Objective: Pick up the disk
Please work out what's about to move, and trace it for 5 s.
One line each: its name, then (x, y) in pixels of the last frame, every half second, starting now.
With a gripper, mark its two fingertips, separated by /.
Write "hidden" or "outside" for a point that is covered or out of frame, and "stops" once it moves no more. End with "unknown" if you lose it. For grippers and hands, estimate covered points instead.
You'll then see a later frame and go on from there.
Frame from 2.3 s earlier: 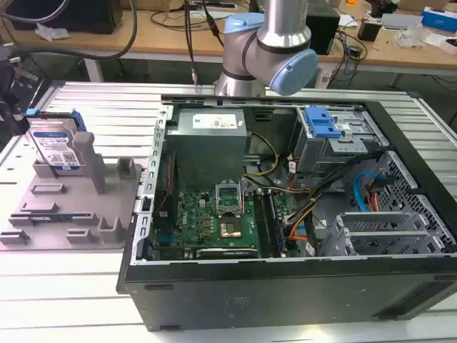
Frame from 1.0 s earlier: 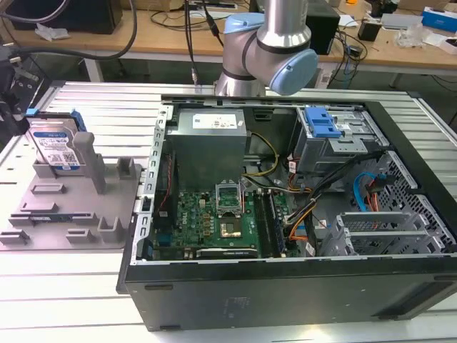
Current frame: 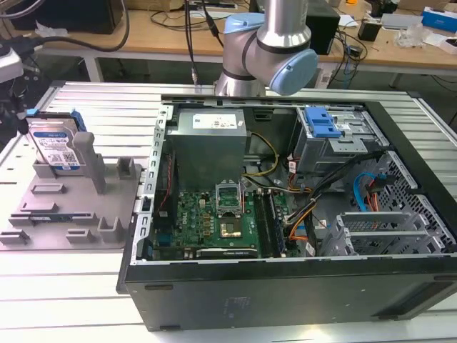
black two-finger gripper: (25, 133)/(7, 139) (30, 131)/(5, 139) (35, 130)/(3, 140) (36, 128)/(3, 141) (36, 127)/(3, 143) (35, 126)/(4, 144) (34, 125)/(5, 144) (33, 124)/(6, 145) (31, 124)/(8, 145) stops

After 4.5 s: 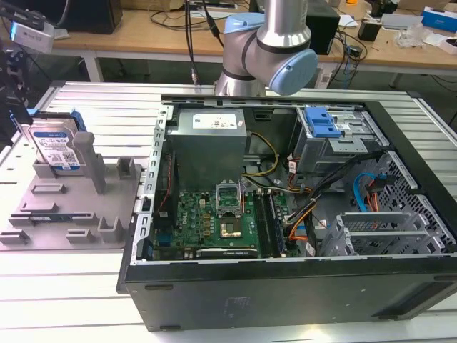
black two-finger gripper: (29, 124)/(9, 145) (28, 124)/(10, 145) (28, 124)/(10, 145) (30, 120)/(13, 140) (34, 112)/(19, 131) (34, 107)/(20, 125) (34, 103)/(21, 119) (34, 98)/(22, 114) (30, 99)/(19, 115) (26, 101)/(15, 117) (24, 102)/(13, 118)

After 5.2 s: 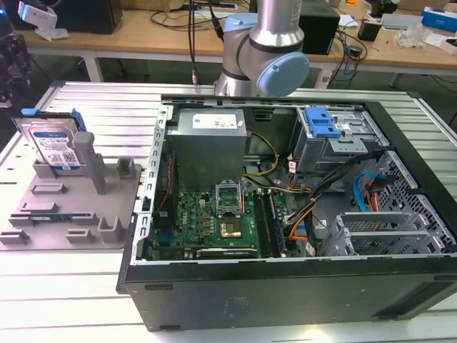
black two-finger gripper: (25, 102)/(14, 119) (27, 103)/(17, 120) (29, 104)/(18, 120) (30, 105)/(20, 121) (32, 105)/(22, 122) (33, 107)/(23, 123) (35, 109)/(25, 125) (37, 110)/(26, 127) (38, 112)/(28, 129) (40, 114)/(29, 131) (40, 116)/(30, 133)

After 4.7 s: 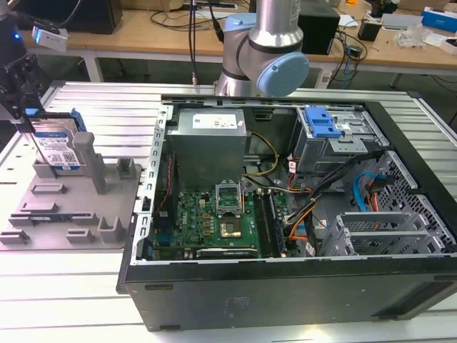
hard disk in blue caddy: (57, 144) (57, 144) (57, 144) (57, 144) (57, 144) (57, 144) (57, 144) (57, 143) (54, 138) (51, 130) (47, 120)
black two-finger gripper: (40, 115)/(29, 132) (40, 116)/(30, 133) (41, 118)/(31, 134) (40, 121)/(32, 135) (39, 124)/(34, 135) (38, 127)/(35, 135) (38, 128)/(35, 135) (37, 127)/(34, 134) (35, 121)/(31, 129) (30, 113)/(26, 120) (24, 101)/(20, 109)

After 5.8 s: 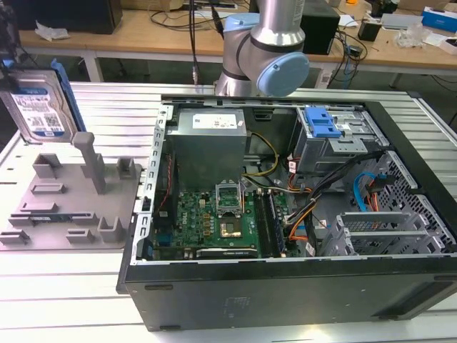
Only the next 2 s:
hard disk in blue caddy: (40, 105) (34, 92) (27, 78) (21, 65) (15, 51)

